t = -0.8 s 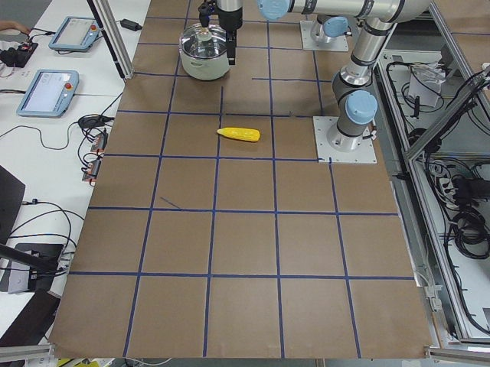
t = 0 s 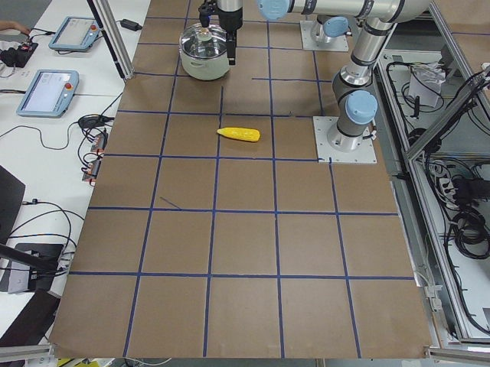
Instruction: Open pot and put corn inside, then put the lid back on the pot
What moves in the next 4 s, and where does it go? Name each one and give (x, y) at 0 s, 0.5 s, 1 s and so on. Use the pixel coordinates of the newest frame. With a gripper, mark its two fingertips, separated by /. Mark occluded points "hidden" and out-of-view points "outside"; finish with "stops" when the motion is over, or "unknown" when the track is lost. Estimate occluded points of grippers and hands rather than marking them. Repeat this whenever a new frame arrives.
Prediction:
robot's right gripper: outside (207, 6)/outside (199, 24)/(201, 13) (198, 38)/(201, 26) (199, 40)/(201, 27) (199, 40)/(202, 27) (201, 41)/(203, 28) (201, 42)/(204, 30) (203, 41)/(205, 33)

